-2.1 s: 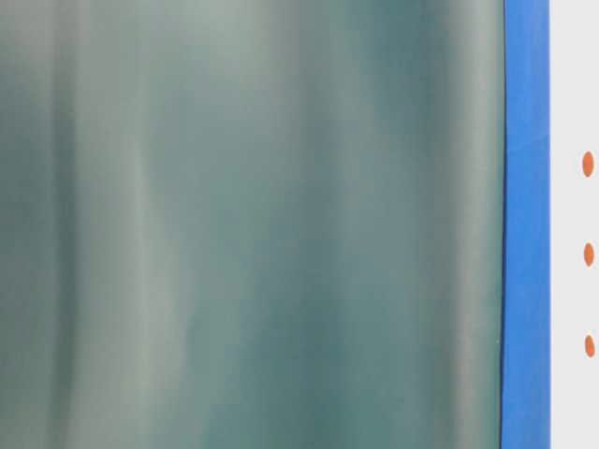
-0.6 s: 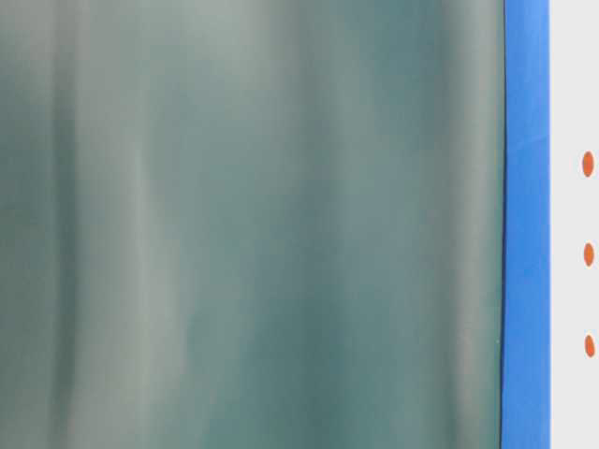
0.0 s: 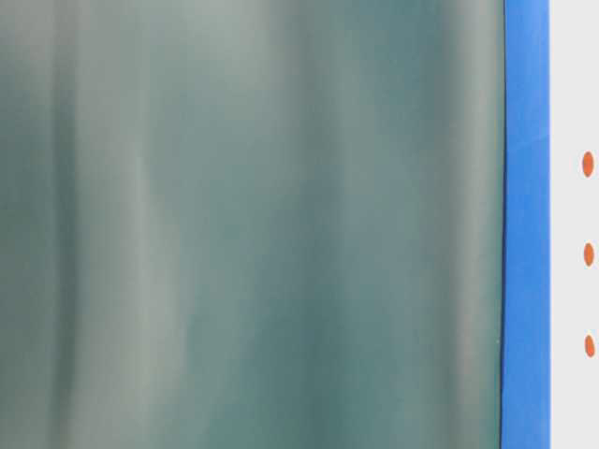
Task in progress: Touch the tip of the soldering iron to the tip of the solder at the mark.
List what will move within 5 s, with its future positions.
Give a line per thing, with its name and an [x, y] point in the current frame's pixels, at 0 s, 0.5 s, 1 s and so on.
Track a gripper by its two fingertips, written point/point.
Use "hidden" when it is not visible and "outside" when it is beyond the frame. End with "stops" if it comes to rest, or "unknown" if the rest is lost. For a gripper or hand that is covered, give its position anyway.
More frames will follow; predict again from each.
red-handled soldering iron: hidden hidden hidden hidden hidden [498, 75] [497, 75] [496, 76] [495, 77] [495, 78] [503, 104]
yellow solder wire: hidden hidden hidden hidden hidden [500, 369] [508, 378] [522, 393] [566, 405] [592, 410] [595, 412]
left gripper: outside outside outside outside outside [507, 395]/[510, 404] [510, 413]/[513, 419] [515, 442]/[517, 444] outside outside outside
right gripper: outside outside outside outside outside [516, 40]/[521, 31] [515, 41]/[521, 32] [514, 44]/[520, 34] [513, 44]/[519, 35] [514, 45]/[520, 36] [520, 76]/[525, 67]

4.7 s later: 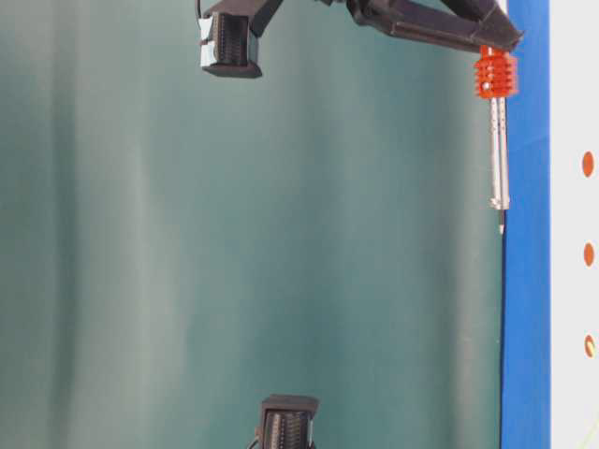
red-handled soldering iron: [496, 79] [508, 121] [523, 170] [533, 187] [539, 186] [545, 185] [550, 186] stops
yellow solder wire: [595, 412] [595, 412] [595, 412] [595, 412] [595, 412] [595, 412] [596, 412] [596, 412] [596, 412] [594, 408] [568, 419]
right gripper: [515, 46]/[520, 37] [524, 98]/[529, 89] [539, 153]/[542, 143] [549, 173]/[552, 162] [556, 171]/[559, 160] [562, 169]/[566, 158] [568, 170]/[571, 158] stops

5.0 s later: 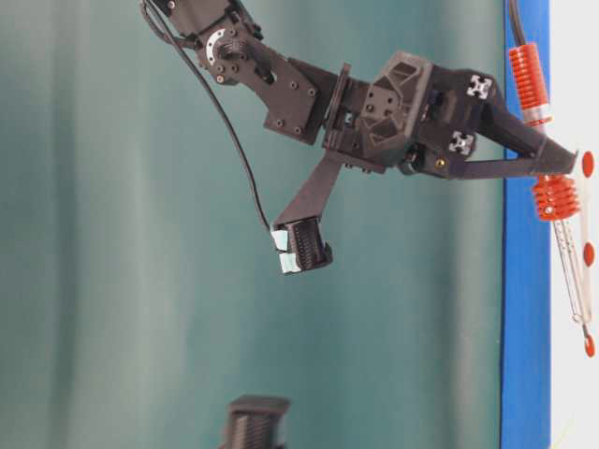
red-handled soldering iron: [552, 185] [552, 186] [518, 127] [490, 79] [490, 79] [495, 80] [502, 82] [518, 90] [534, 98] [544, 103] [544, 103]
yellow solder wire: [568, 419] [480, 424] [486, 425] [487, 418] [478, 382] [523, 360] [559, 343] [563, 346] [567, 348] stops
left gripper: outside outside outside outside [475, 416]/[478, 426] [529, 380]/[532, 390] [574, 351]/[577, 362] [578, 354]/[581, 365] [582, 357]/[585, 368] stops
right gripper: [572, 168]/[576, 156] [571, 169]/[575, 157] [532, 103]/[536, 91] [501, 48]/[504, 38] [501, 48]/[506, 37] [507, 49]/[511, 38] [515, 51]/[519, 40] [533, 61]/[536, 49] [550, 71]/[553, 59] [561, 77]/[564, 65] [561, 77]/[564, 65]

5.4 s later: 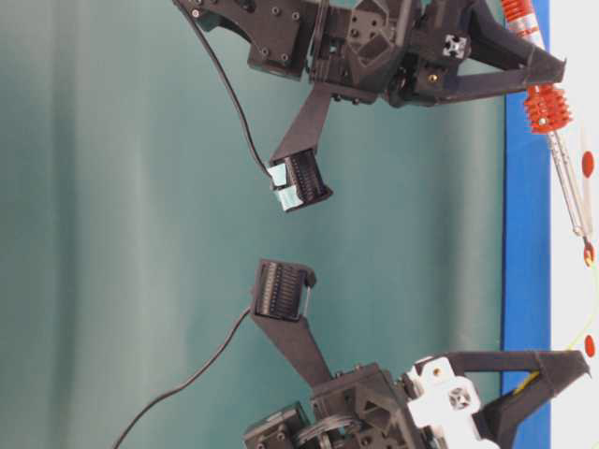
red-handled soldering iron: [545, 103] [545, 103] [545, 103] [544, 103] [544, 103] [520, 79] [498, 40] [492, 12] [491, 13] [500, 14] [528, 18]
yellow solder wire: [569, 348] [564, 345] [562, 344] [562, 344] [501, 370] [462, 383] [463, 366] [473, 334] [513, 285] [518, 280] [518, 280]
left gripper: [584, 357]/[588, 368] [579, 353]/[582, 364] [576, 353]/[579, 364] [576, 353]/[579, 364] [503, 394]/[507, 405] [457, 414]/[461, 425] [461, 393]/[464, 404] [486, 347]/[489, 357] [566, 262]/[570, 272] [571, 256]/[575, 267] [572, 256]/[577, 267]
right gripper: [562, 77]/[564, 65] [562, 77]/[564, 65] [562, 77]/[564, 65] [561, 77]/[563, 65] [561, 77]/[563, 65] [533, 51]/[536, 39] outside outside outside outside outside

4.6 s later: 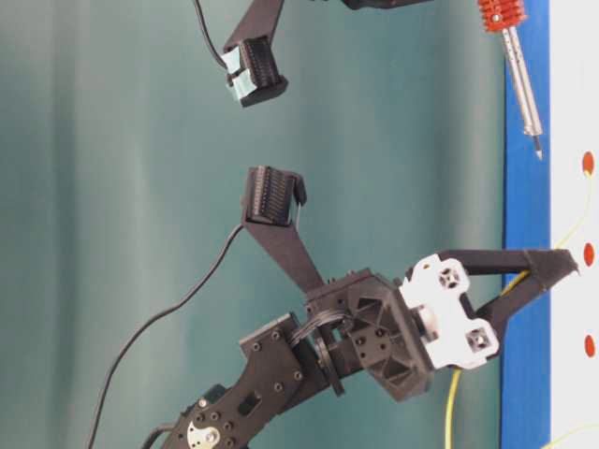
red-handled soldering iron: [503, 14] [534, 19] [546, 19] [548, 20] [548, 21] [548, 22] [548, 22] [546, 23] [502, 21] [428, 17] [372, 11]
yellow solder wire: [518, 280] [518, 281] [518, 281] [518, 282] [518, 282] [518, 282] [518, 282] [467, 306] [437, 337] [446, 361] [454, 382]
left gripper: [571, 255]/[575, 267] [573, 256]/[577, 268] [573, 257]/[577, 268] [573, 257]/[577, 268] [573, 257]/[577, 268] [573, 257]/[577, 268] [573, 257]/[577, 268] [505, 293]/[509, 304] [455, 348]/[459, 358] [446, 399]/[452, 410] [441, 431]/[447, 442]

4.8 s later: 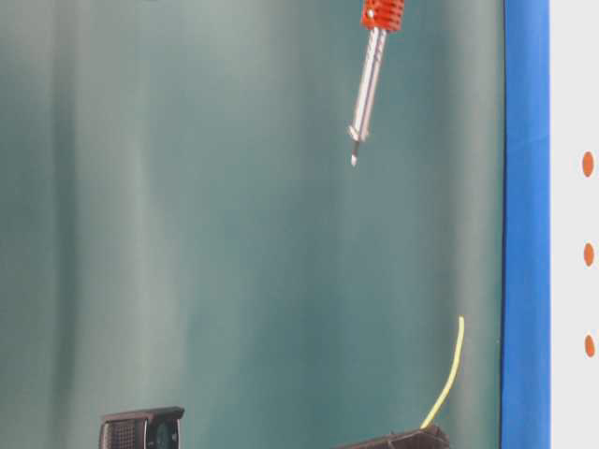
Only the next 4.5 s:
red-handled soldering iron: [382, 14] [356, 7] hidden hidden hidden hidden hidden hidden hidden hidden
yellow solder wire: [452, 376] [457, 391] hidden hidden hidden hidden hidden hidden hidden hidden

